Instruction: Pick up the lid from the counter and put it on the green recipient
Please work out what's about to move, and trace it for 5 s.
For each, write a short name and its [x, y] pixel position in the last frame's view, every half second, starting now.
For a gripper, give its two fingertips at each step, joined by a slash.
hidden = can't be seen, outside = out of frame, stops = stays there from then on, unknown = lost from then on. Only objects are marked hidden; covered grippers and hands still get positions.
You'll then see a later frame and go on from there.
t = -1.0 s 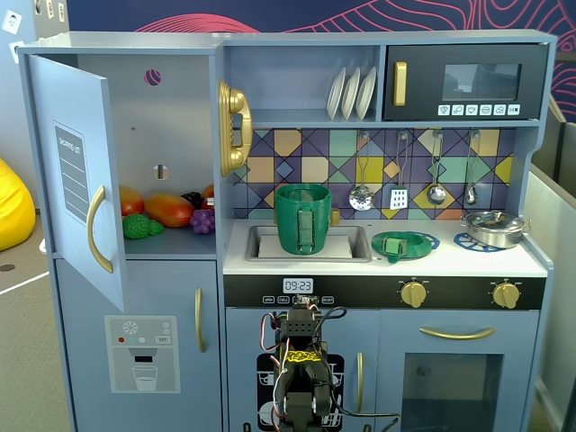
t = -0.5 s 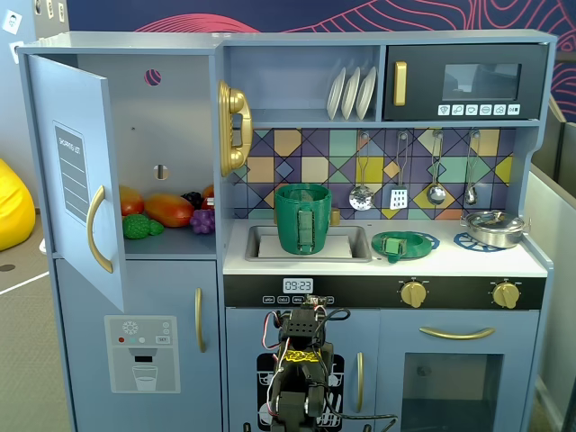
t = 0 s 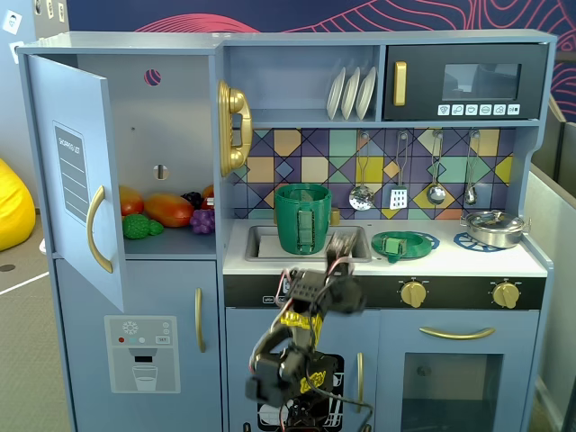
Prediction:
green round lid: [401, 246] [401, 246] [401, 246] [401, 246] [401, 245] [403, 223] [377, 182] [333, 172] [305, 181] [302, 184] [300, 188]
black robot gripper: [347, 289]/[355, 291] [369, 245]/[396, 248] [376, 245]/[403, 249] [384, 246]/[411, 249] [385, 245]/[404, 248] [388, 225]/[405, 229] [366, 189]/[383, 192] [327, 179]/[344, 180] [300, 184]/[317, 184] [298, 187]/[315, 187] [296, 189]/[313, 189]

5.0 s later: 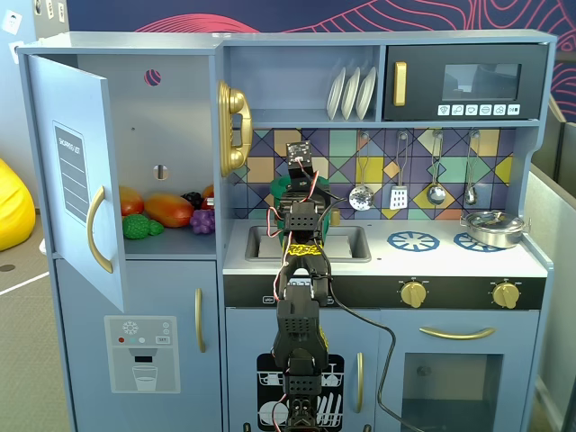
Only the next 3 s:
black robot gripper: [296, 189]/[313, 189] [295, 190]/[322, 190] [295, 187]/[329, 187] [294, 186]/[328, 186] [292, 220]/[319, 220] [298, 288]/[311, 288] [301, 317]/[307, 317]

